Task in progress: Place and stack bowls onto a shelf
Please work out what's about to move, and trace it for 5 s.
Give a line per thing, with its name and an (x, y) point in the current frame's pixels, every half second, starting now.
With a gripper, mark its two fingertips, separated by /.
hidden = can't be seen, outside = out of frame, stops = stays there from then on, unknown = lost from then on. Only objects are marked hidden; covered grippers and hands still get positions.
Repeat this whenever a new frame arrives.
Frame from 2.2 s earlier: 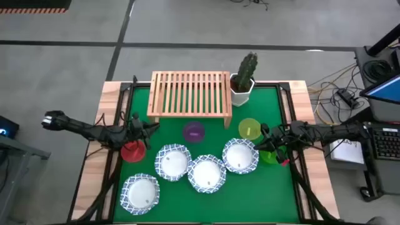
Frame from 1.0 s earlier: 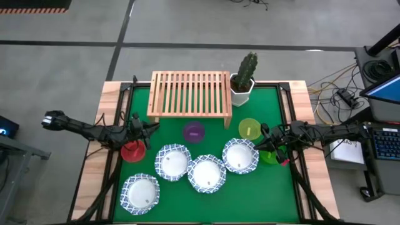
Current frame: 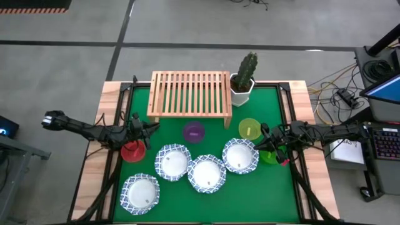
blue patterned paper bowl: (173, 162) (173, 162) (173, 162) (173, 162) (173, 162) (173, 162) (173, 161) (178, 157) (185, 143) (182, 98) (168, 84)
blue patterned paper bowl: (207, 174) (207, 174) (207, 174) (207, 174) (207, 174) (207, 174) (207, 174) (210, 179) (214, 184) stops
robot's left gripper: (160, 124)/(160, 125) (158, 119)/(158, 120) (159, 121)/(159, 122) (176, 147)/(176, 149) (172, 181)/(173, 184) (176, 174)/(176, 182) (176, 175)/(177, 180) (175, 177)/(175, 177) (181, 158)/(181, 158) (179, 104)/(179, 104) (170, 95)/(170, 95)
robot's right gripper: (254, 149)/(254, 149) (253, 145)/(253, 145) (255, 134)/(255, 134) (255, 133)/(255, 133) (255, 129)/(255, 129) stops

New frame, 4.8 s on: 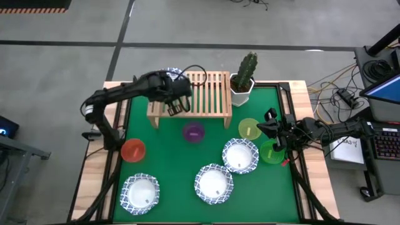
purple plastic bowl: (194, 132) (194, 132) (194, 132) (194, 132) (194, 132) (194, 132) (192, 134) (198, 142) (216, 117) (204, 76) (202, 81)
robot's left gripper: (171, 94)/(171, 94) (169, 94)/(170, 97) (174, 97)/(176, 104) (194, 141)/(194, 149) (194, 141)/(194, 147) (193, 139)/(194, 145) (193, 144)/(193, 147) (198, 155)/(198, 155) (213, 127)/(213, 127) (209, 89)/(209, 89) (207, 92)/(207, 93)

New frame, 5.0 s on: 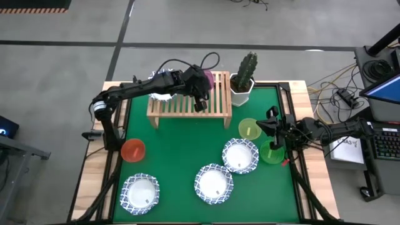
blue patterned paper bowl: (214, 184) (214, 184) (214, 184) (214, 184) (214, 184) (214, 184) (214, 184) (214, 184) (214, 186) (209, 178) (179, 108)
robot's left gripper: (207, 92)/(207, 93) (207, 91)/(208, 95) (205, 98)/(205, 104) (192, 114)/(192, 119) (194, 140)/(193, 146) (200, 153)/(200, 159) (204, 162)/(204, 170) (204, 167)/(206, 173) (206, 172)/(206, 173) (203, 163)/(203, 163) (165, 92)/(165, 92)
robot's right gripper: (254, 123)/(254, 123) (254, 124)/(254, 124) (254, 123)/(253, 123) (246, 116)/(246, 116) (241, 118)/(241, 117) (240, 122)/(240, 122) (246, 119)/(246, 119) (249, 122)/(249, 122) stops

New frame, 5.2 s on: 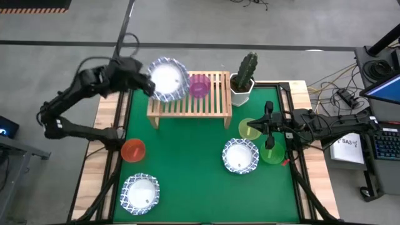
robot's left gripper: (151, 76)/(151, 76) (150, 76)/(150, 76) (151, 76)/(153, 77) (147, 77)/(152, 80) (153, 82)/(157, 87) (163, 102)/(166, 108) (154, 96)/(159, 101) (175, 128)/(174, 136) (176, 138)/(175, 145) (176, 135)/(175, 143) (176, 134)/(175, 142)
robot's right gripper: (248, 123)/(248, 123) (248, 123)/(248, 123) (248, 123)/(248, 123) (248, 123)/(248, 123) (248, 123)/(248, 123) (248, 122)/(248, 122) (247, 123)/(247, 123) (232, 132)/(232, 132) (228, 134)/(228, 134) (237, 138)/(237, 138) (234, 137)/(234, 137)

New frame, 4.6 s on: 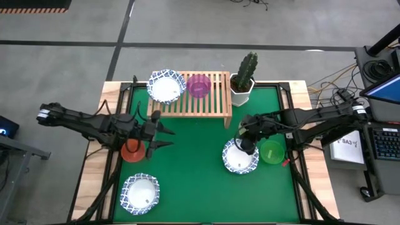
yellow plastic bowl: (249, 129) (250, 129) (251, 129) (251, 129) (251, 124) (246, 112) (218, 79) (205, 77) (200, 82) stops
robot's left gripper: (176, 135)/(175, 143) (176, 134)/(175, 142) (176, 134)/(175, 142) (176, 132)/(175, 140) (176, 131)/(176, 139) (177, 128)/(176, 136) (175, 125)/(175, 133) (172, 122)/(172, 131) (172, 121)/(172, 130) (167, 129)/(167, 135) (162, 139)/(164, 145)
robot's right gripper: (238, 138)/(238, 138) (233, 137)/(234, 137) (235, 132)/(239, 130) (237, 132)/(239, 130) (244, 131)/(244, 131) (242, 119)/(242, 119) (214, 87)/(214, 87) (202, 86)/(202, 86) (198, 87)/(200, 85) (207, 101)/(208, 97) (217, 123)/(218, 120)

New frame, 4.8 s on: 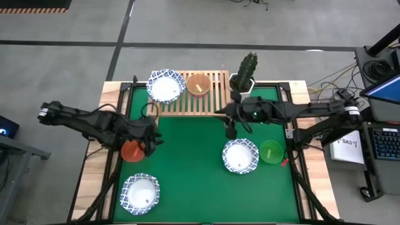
red plastic bowl: (133, 151) (133, 151) (133, 151) (133, 151) (133, 151) (136, 151) (151, 151) (178, 126) (196, 89) (197, 78) (198, 82)
robot's left gripper: (162, 137)/(164, 142) (163, 140)/(165, 146) (158, 147)/(160, 152) (144, 158)/(148, 162) (139, 156)/(144, 160) (144, 159)/(145, 160) (150, 163)/(150, 163) (175, 138)/(175, 138) (196, 100)/(196, 100) (197, 89)/(197, 89) (198, 86)/(198, 90)
robot's right gripper: (214, 116)/(214, 113) (221, 130)/(221, 128) (222, 134)/(222, 132) (226, 139)/(225, 136) (227, 145)/(227, 142) (228, 145)/(227, 143) (229, 146)/(229, 144) (229, 153)/(229, 150) stops

